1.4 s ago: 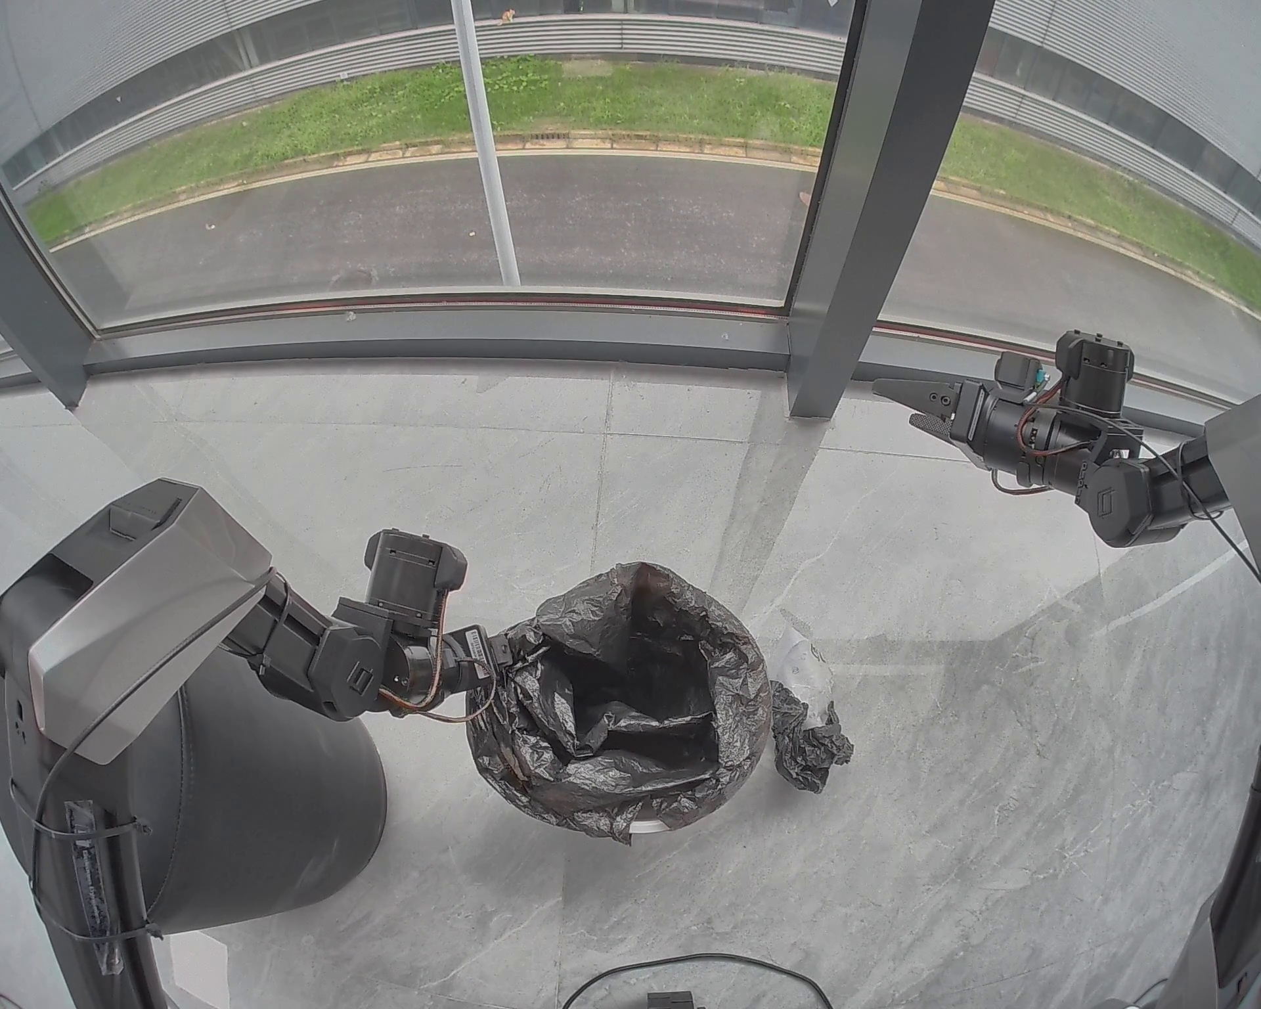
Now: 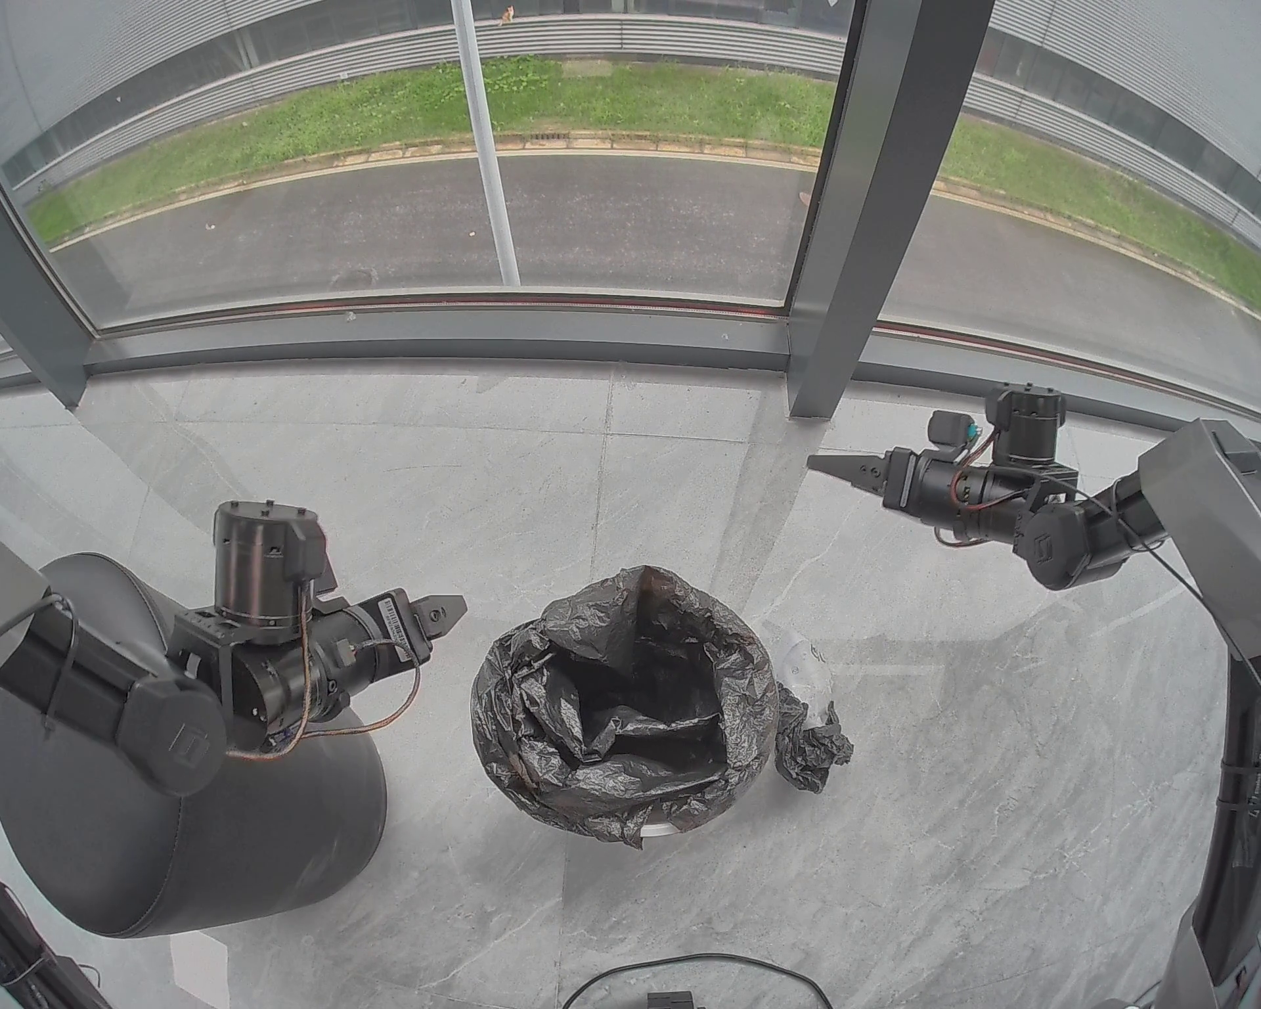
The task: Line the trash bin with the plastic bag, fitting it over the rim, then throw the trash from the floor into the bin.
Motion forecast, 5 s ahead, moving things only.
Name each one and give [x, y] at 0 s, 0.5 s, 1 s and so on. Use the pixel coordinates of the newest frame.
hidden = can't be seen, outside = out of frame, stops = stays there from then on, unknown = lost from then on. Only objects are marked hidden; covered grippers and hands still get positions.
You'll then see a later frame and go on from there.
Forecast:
crumpled black plastic wad: [810, 741] [810, 741] [810, 741] [809, 741] [805, 741] [803, 731] [800, 721] [793, 702] [783, 677] stops
white plastic wrapper: [804, 674] [804, 674] [804, 674] [804, 674] [805, 674] [813, 677] [821, 679] [830, 679] stops
robot's left gripper: [400, 628] [361, 660] [346, 654] [340, 655] stops
robot's right gripper: [854, 481] [813, 581] [814, 646] [818, 721] [826, 790] [847, 837] [847, 766] [845, 706] [838, 673] [834, 664] [832, 662]

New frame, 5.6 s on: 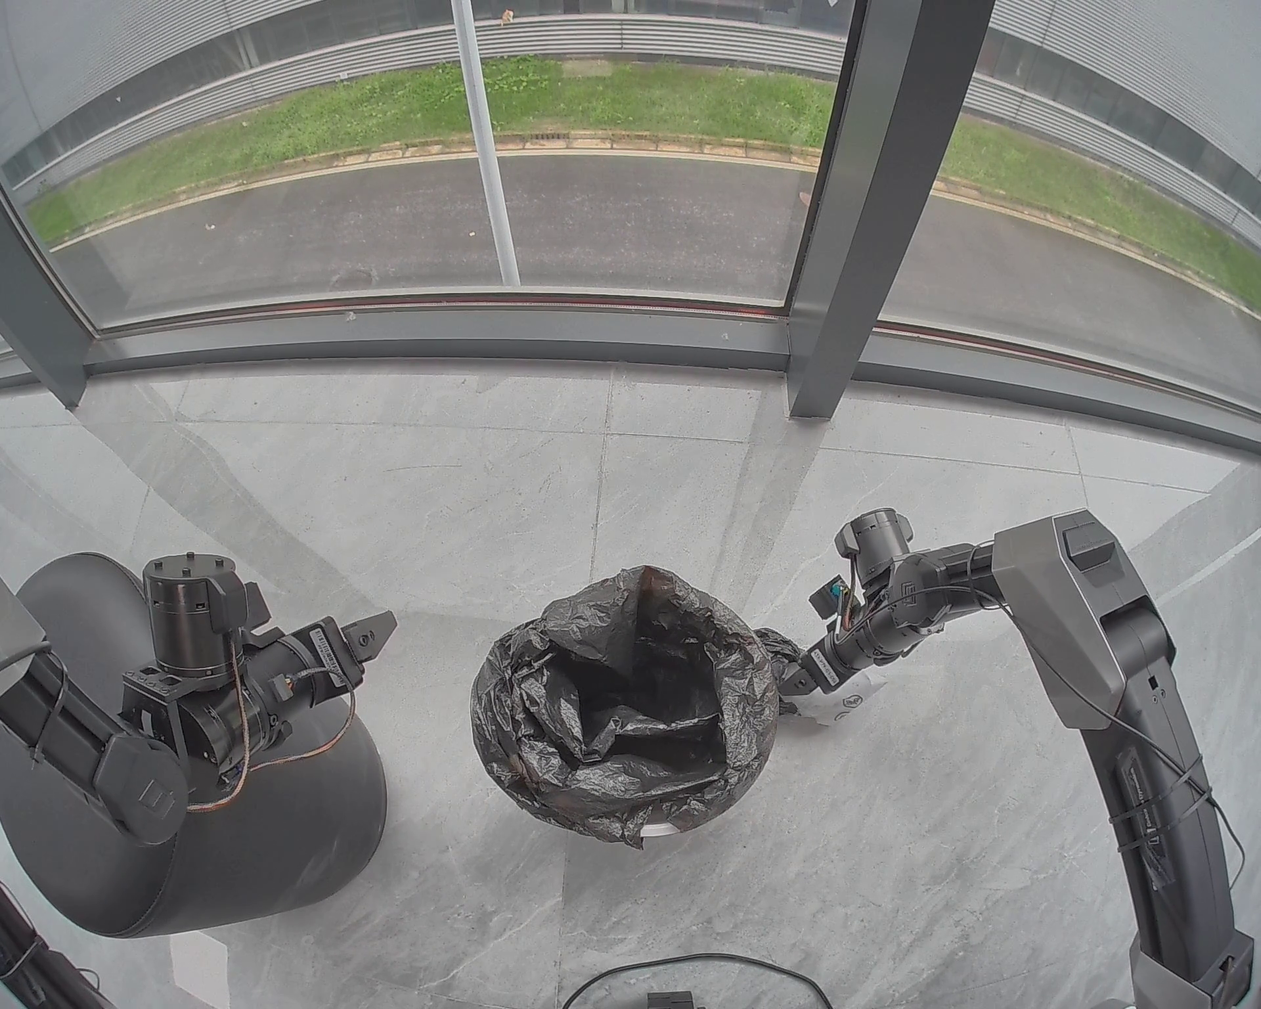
crumpled black plastic wad: [780, 670] [780, 674] [778, 685] [778, 688] [812, 597] [721, 524] [644, 611] [582, 658] [577, 674] [587, 684] [601, 685]
white plastic wrapper: [835, 676] [827, 684] [821, 696] [820, 700] [877, 619] [818, 558] [757, 663] [698, 715] [670, 733] stops
robot's left gripper: [336, 645] [336, 644] [336, 645] [336, 644] [335, 642] [325, 627] [319, 617] [321, 613] [321, 613] [325, 618] [329, 624]
robot's right gripper: [820, 662] [814, 683] [814, 698] [814, 694] [871, 600] [805, 530] [734, 614] [656, 672] [643, 674] [600, 712] [612, 745]

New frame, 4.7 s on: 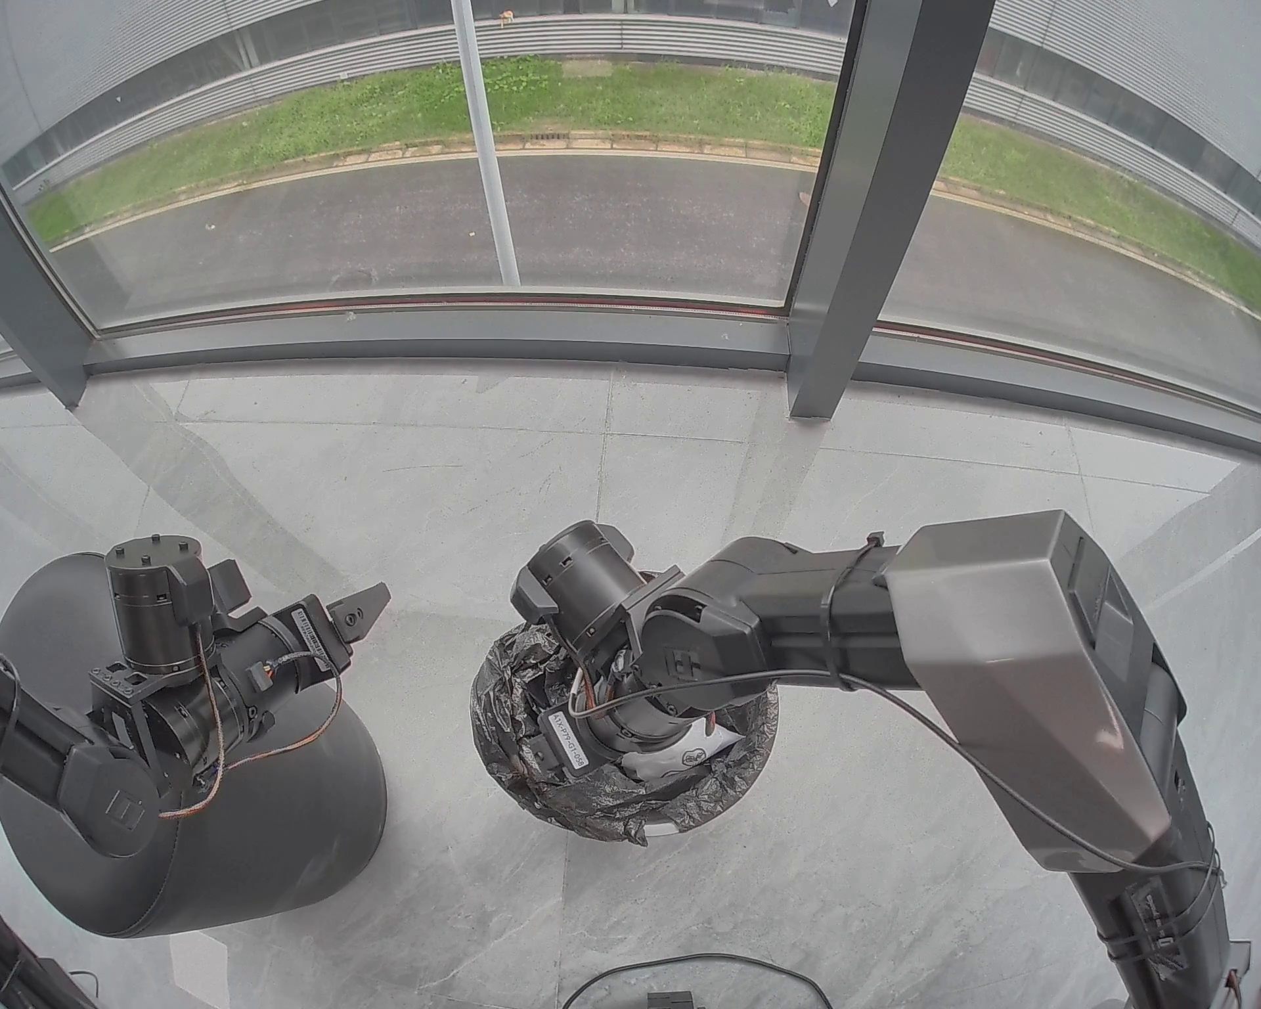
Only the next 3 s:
crumpled black plastic wad: [591, 688] [608, 683] [621, 680] stops
robot's left gripper: [326, 620] [334, 628] [340, 635] [328, 615] [229, 589] [15, 678] outside
robot's right gripper: [604, 729] [613, 740] [638, 721] [682, 707] [938, 713] [1224, 518] outside

